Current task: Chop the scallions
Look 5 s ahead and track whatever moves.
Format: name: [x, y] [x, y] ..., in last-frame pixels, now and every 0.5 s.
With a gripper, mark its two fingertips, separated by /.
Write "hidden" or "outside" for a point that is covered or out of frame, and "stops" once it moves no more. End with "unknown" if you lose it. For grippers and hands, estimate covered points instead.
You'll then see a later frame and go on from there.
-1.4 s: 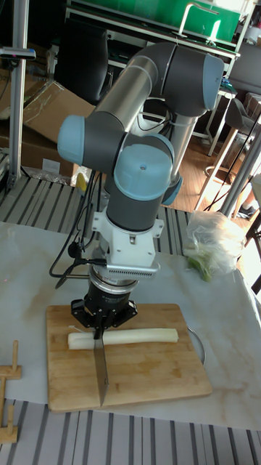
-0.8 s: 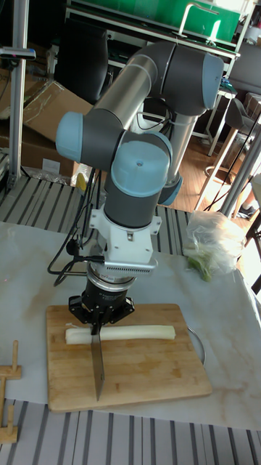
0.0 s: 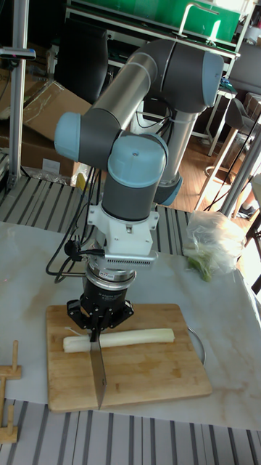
steel cleaver: [97, 360] [97, 359] [96, 357] [96, 353] [96, 347] [95, 344] [94, 347] [94, 349] [96, 352] [97, 355] [98, 357]
long white scallion stalk: [119, 339] [119, 338] [119, 336] [119, 333] [119, 329] [118, 327] [118, 329] [118, 330] [119, 332] [120, 334] [121, 334]
short white scallion piece: [77, 344] [77, 342] [77, 340] [77, 336] [77, 330] [77, 328] [76, 330] [76, 332] [77, 334] [78, 336] [79, 337]
black two-finger gripper: [92, 341]/[97, 342] [92, 339]/[97, 340] [92, 338]/[97, 338] [92, 334]/[96, 334] [91, 328]/[96, 329] [91, 326]/[96, 327] [90, 329]/[95, 329] [90, 331]/[95, 332] [91, 334]/[96, 334] [93, 337]/[97, 337] [93, 338]/[98, 338]

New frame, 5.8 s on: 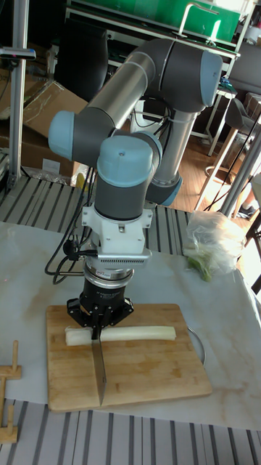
steel cleaver: [98, 358] [98, 356] [97, 354] [96, 352] [92, 349] [92, 351] [96, 353] [105, 357] [112, 360] [114, 361] [113, 358]
long white scallion stalk: [121, 334] [120, 333] [120, 332] [119, 331] [115, 330] [114, 330] [117, 332] [124, 336] [130, 338] [133, 339] [134, 338]
short white scallion piece: [79, 337] [79, 336] [78, 335] [77, 334] [73, 332] [73, 332] [76, 335] [83, 340] [90, 344] stops
black two-finger gripper: [93, 339]/[98, 339] [93, 337]/[97, 337] [92, 336]/[97, 336] [90, 334]/[95, 334] [87, 332]/[92, 331] [87, 333]/[92, 333] [90, 336]/[95, 336] [98, 339]/[103, 339] [105, 342]/[110, 342] [107, 343]/[112, 342] [106, 341]/[110, 340]

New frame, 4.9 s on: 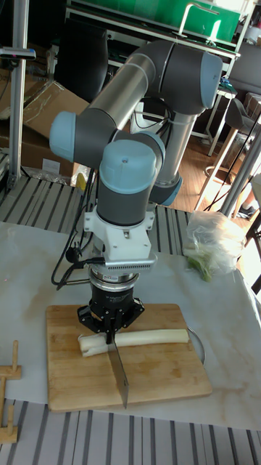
steel cleaver: [115, 361] [102, 347] [97, 337] [102, 335] [108, 332] [113, 330] [118, 330] [122, 330] [124, 328] stops
long white scallion stalk: [134, 339] [135, 335] [136, 333] stops
short white scallion piece: [94, 345] [81, 340] [74, 337] stops
wooden cutting board: [123, 355] [120, 356] stops
black two-finger gripper: [108, 343]/[113, 343] [95, 330]/[100, 330] [90, 321]/[95, 321] [97, 317]/[102, 317] [103, 313]/[108, 314] [109, 312]/[114, 312] [114, 312]/[119, 313] [118, 312]/[123, 313] [120, 311]/[125, 312] stops

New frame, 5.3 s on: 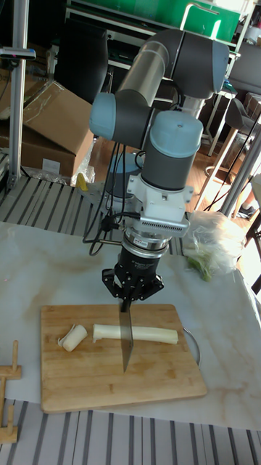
steel cleaver: [126, 327] [143, 326] [164, 325] [179, 324] [191, 325] [188, 325] [186, 326] [184, 326] [182, 325] [181, 324] [180, 323]
black two-finger gripper: [123, 311]/[128, 312] [140, 310]/[145, 311] [160, 310]/[165, 310] [176, 310]/[181, 310] [187, 311]/[192, 311] [183, 312]/[188, 312] [180, 312]/[185, 313] [177, 313]/[182, 313] [176, 312]/[181, 312] [174, 311]/[179, 311] [172, 310]/[177, 310]

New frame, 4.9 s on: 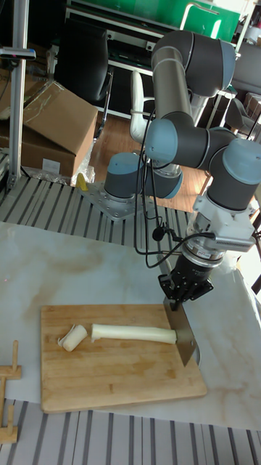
steel cleaver: [180, 323] [178, 323] [177, 322] [175, 321] [175, 320] [174, 319] [167, 317] [152, 313] [136, 310] [115, 312] [111, 317]
long white scallion stalk: [134, 333] [133, 333] [131, 333] [130, 333] [128, 332] stops
black two-finger gripper: [172, 310]/[177, 310] [171, 309]/[176, 309] [169, 308]/[174, 309] [168, 307]/[173, 308] [167, 306]/[172, 307] [167, 305]/[172, 305] [160, 303]/[165, 303] [146, 298]/[150, 298] [131, 293]/[135, 293] [112, 295]/[117, 296] [107, 301]/[112, 301]

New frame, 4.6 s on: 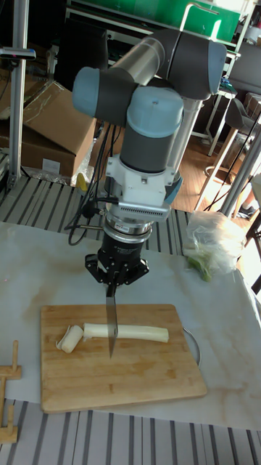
steel cleaver: [111, 313] [111, 318] [110, 322] [110, 321] [110, 323] [111, 324] [111, 324] [111, 324] stops
black two-finger gripper: [108, 296]/[113, 296] [107, 302]/[112, 303] [107, 306]/[112, 306] [106, 305]/[111, 305] [108, 307]/[113, 307] [108, 308]/[113, 308] [108, 307]/[113, 308] [109, 307]/[114, 308] [110, 307]/[115, 307] stops

